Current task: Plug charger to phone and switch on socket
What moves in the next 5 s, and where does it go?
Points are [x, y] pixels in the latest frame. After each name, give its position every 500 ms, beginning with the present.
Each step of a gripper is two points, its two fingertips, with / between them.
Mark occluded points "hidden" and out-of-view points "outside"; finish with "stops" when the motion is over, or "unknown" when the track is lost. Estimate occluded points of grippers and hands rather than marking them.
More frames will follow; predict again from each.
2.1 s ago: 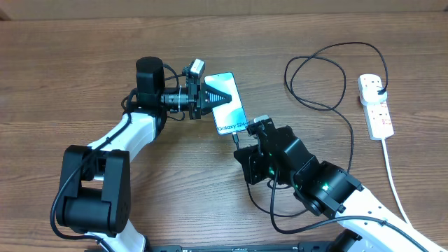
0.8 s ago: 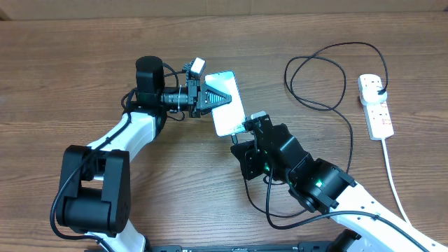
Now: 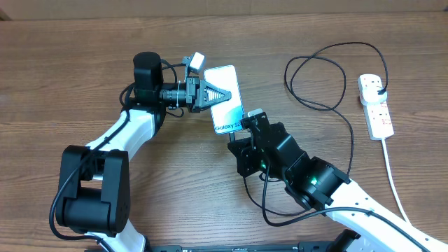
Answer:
blue-screen smartphone: [224, 99] [225, 101] [238, 102] [233, 115] [230, 126] [231, 131] [230, 133] stops
black charger cable plug: [232, 137] [232, 139] [246, 139] [237, 149] [230, 158] [230, 163] [230, 165] stops
robot's left gripper: [231, 97]/[231, 96] [233, 98]/[233, 98] [246, 100]/[247, 100] [255, 116]/[255, 116] [232, 124]/[232, 124] [235, 131]/[235, 131] [233, 131]/[234, 131] [228, 132]/[234, 131] [226, 132]/[236, 129] [221, 133]/[234, 129] [219, 133]/[233, 129]
robot's right gripper: [232, 143]/[232, 143] [232, 146]/[233, 145] [240, 144]/[257, 137] [311, 132]/[345, 128] [299, 125]/[332, 124] [290, 124]/[325, 124] [289, 125]/[327, 124] [288, 126]/[327, 125] [288, 127]/[328, 126] [286, 127]/[326, 127] [274, 131]/[313, 128]

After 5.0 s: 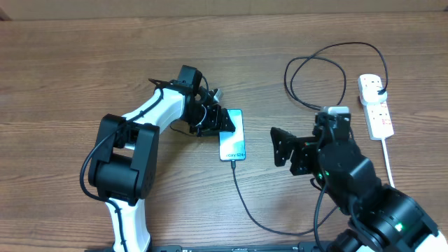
robot's left gripper: [219, 133]/[233, 129] [218, 132]/[232, 129] [211, 129]/[236, 123] [175, 119]/[207, 113] [108, 128]/[154, 121] [90, 142]/[139, 133] [71, 157]/[121, 145] [64, 200]/[115, 186] [68, 216]/[118, 202] [65, 221]/[116, 207] outside
robot's right gripper: [274, 131]/[313, 128] [259, 134]/[297, 131] [255, 136]/[286, 132] [326, 129]/[326, 129] [386, 124]/[386, 124] [394, 103]/[394, 103] [387, 106]/[387, 106] [388, 103]/[388, 103] [384, 105]/[384, 105] [398, 91]/[398, 91] outside

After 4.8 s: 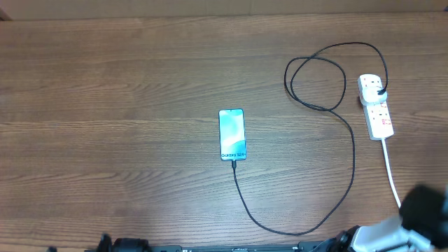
robot's left gripper: [56, 251]/[107, 237] outside outside outside [63, 196]/[107, 183] [102, 146]/[138, 140] [112, 147]/[145, 141] [115, 151]/[147, 145] [115, 150]/[151, 146] stops
robot's right gripper: outside outside outside outside [430, 96]/[431, 93] [401, 194]/[403, 191] outside outside outside outside outside

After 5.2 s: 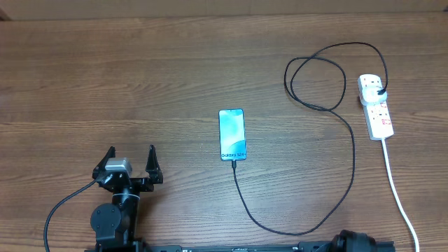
robot's right gripper: outside outside [371, 143]/[428, 125] [340, 125]/[377, 119] [339, 129]/[373, 130] [333, 137]/[364, 142] [330, 143]/[359, 149] [330, 142]/[359, 148] [338, 138]/[371, 141] [316, 142]/[349, 138] [313, 145]/[351, 136]

